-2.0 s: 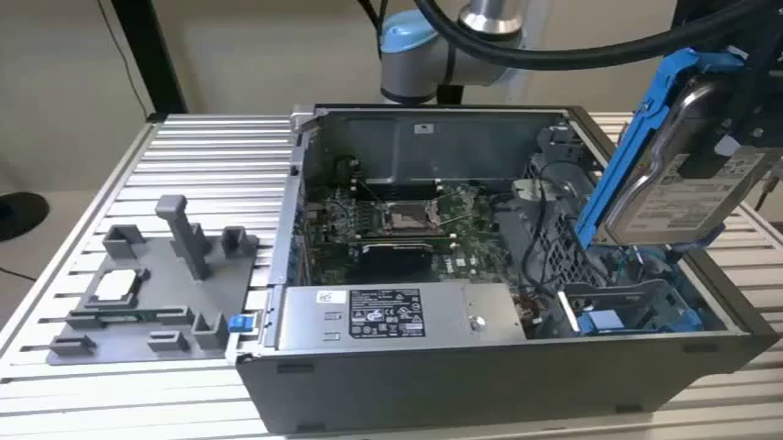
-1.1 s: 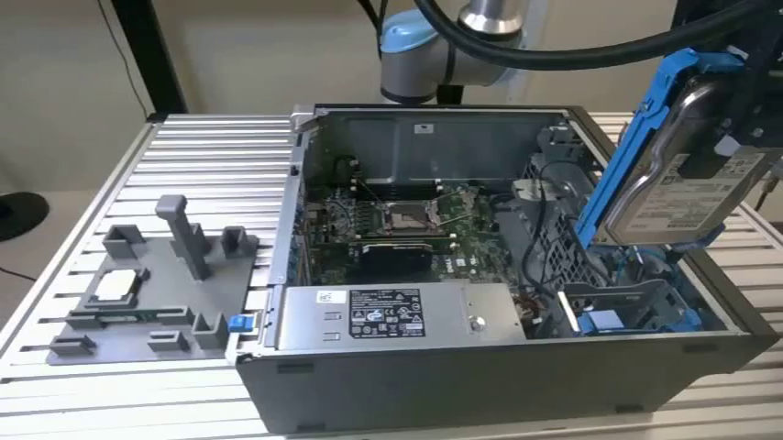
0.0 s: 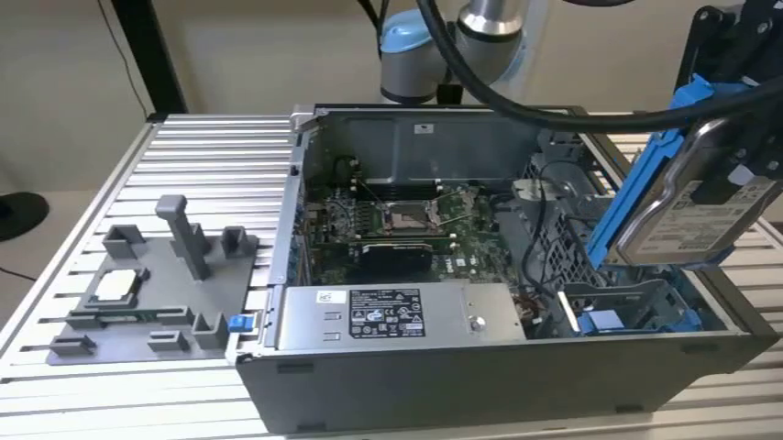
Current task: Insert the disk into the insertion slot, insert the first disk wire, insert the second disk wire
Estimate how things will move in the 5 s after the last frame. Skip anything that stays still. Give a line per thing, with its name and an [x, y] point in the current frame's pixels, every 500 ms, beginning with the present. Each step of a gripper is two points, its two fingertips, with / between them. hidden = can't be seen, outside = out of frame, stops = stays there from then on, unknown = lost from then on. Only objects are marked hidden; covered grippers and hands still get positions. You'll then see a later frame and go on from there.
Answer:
hard disk in blue caddy: [705, 182] [706, 195] [705, 204] [702, 209] [697, 217] [692, 225] [688, 230] [684, 236] [680, 241] [675, 246] [671, 252]
gripper: [690, 185]/[690, 185] [694, 200]/[694, 200] [689, 209]/[689, 209] [688, 211]/[688, 211] [683, 216]/[683, 216] [676, 225]/[676, 225] [669, 232]/[669, 232] [667, 234]/[667, 234] [661, 237]/[661, 237] [656, 242]/[656, 242] [650, 247]/[650, 247]

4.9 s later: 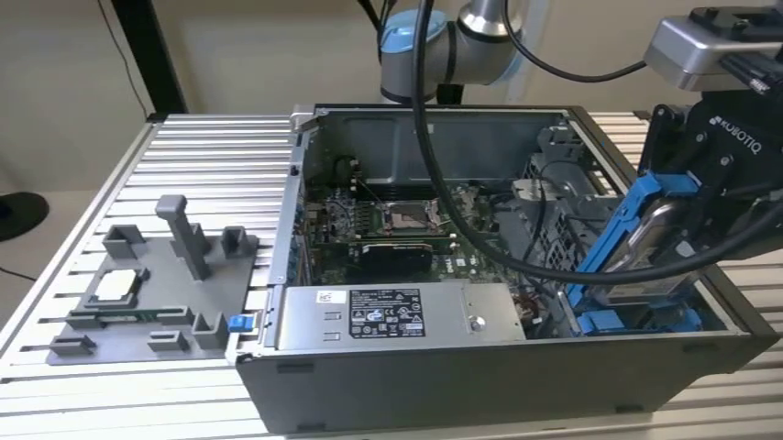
hard disk in blue caddy: [672, 251] [666, 257] [662, 261] [658, 265] [644, 281] [630, 297] [616, 313] [602, 329] stops
gripper: [651, 246]/[651, 246] [645, 252]/[645, 252] [640, 259]/[640, 259] [638, 261]/[638, 261] [634, 250]/[648, 270] [625, 210]/[681, 288] [630, 201]/[688, 280] [626, 190]/[682, 264] [624, 181]/[677, 251] [622, 183]/[675, 252] [615, 183]/[666, 251]

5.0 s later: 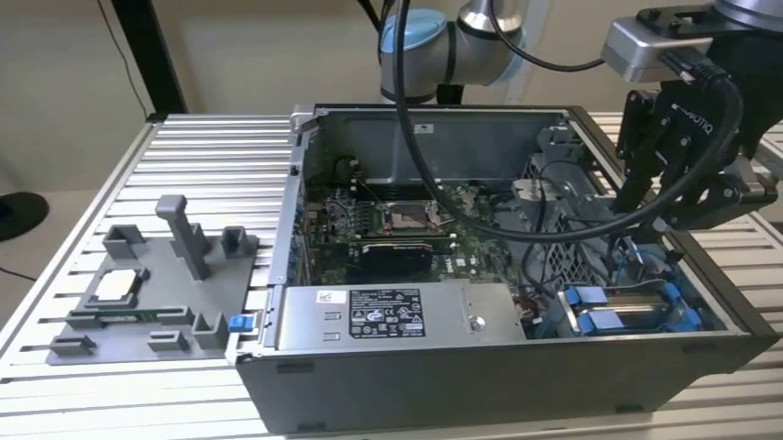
gripper: [615, 183]/[666, 251] [611, 185]/[660, 252] [610, 186]/[659, 253] [610, 186]/[659, 253] [609, 185]/[658, 253] [609, 185]/[657, 252] [608, 185]/[657, 252] [624, 225]/[624, 225] stops

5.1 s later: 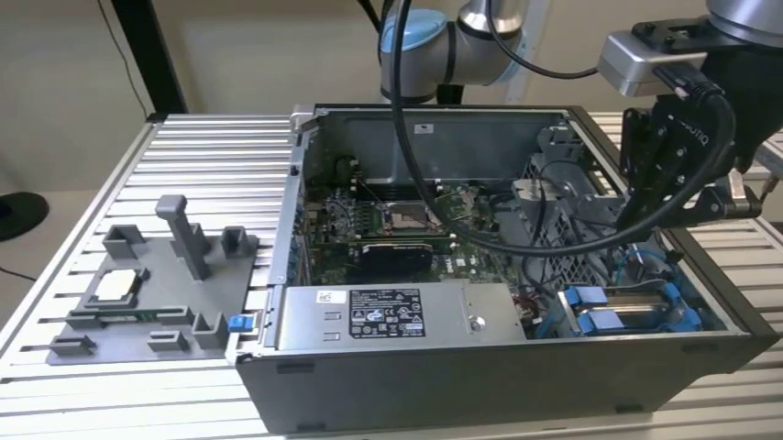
black disk wire: [602, 233] [604, 236] [607, 237] [609, 238] [611, 238] [612, 238] stops
gripper: [629, 231]/[629, 231] [633, 238]/[633, 238] [637, 242]/[637, 242] [641, 246]/[641, 246] [644, 249]/[644, 249] [647, 251]/[647, 251] [649, 254]/[649, 254] [657, 258]/[657, 258] [664, 261]/[664, 261] [663, 266]/[663, 266] [660, 268]/[660, 268]

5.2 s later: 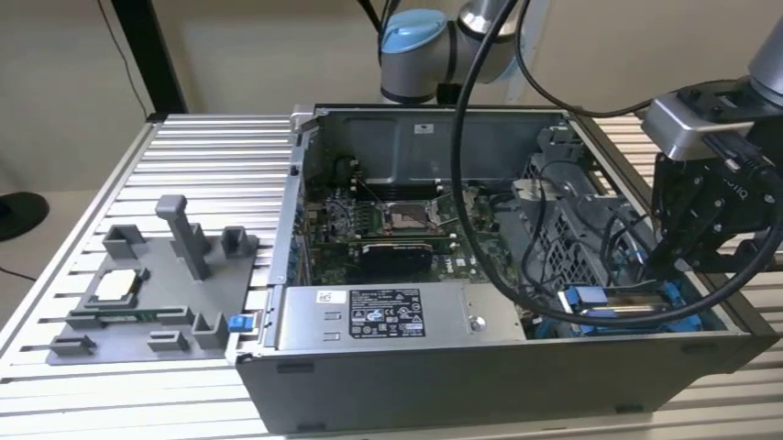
gripper: [660, 269]/[660, 269] [659, 268]/[659, 268] [654, 271]/[654, 271] [649, 276]/[649, 276] [649, 278]/[649, 278] [648, 280]/[648, 280] [646, 282]/[646, 282] [643, 287]/[643, 287] [641, 288]/[641, 288] [641, 288]/[641, 288] [625, 248]/[673, 320]

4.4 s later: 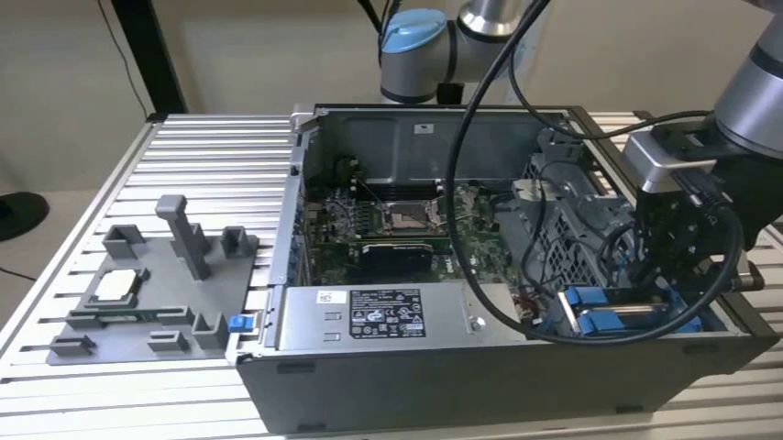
gripper: [641, 288]/[641, 288] [625, 248]/[672, 320] [625, 248]/[673, 319] [629, 242]/[679, 313] [640, 227]/[693, 299] [652, 209]/[710, 282] [654, 207]/[712, 279] [664, 206]/[725, 279] [678, 207]/[741, 279] stops

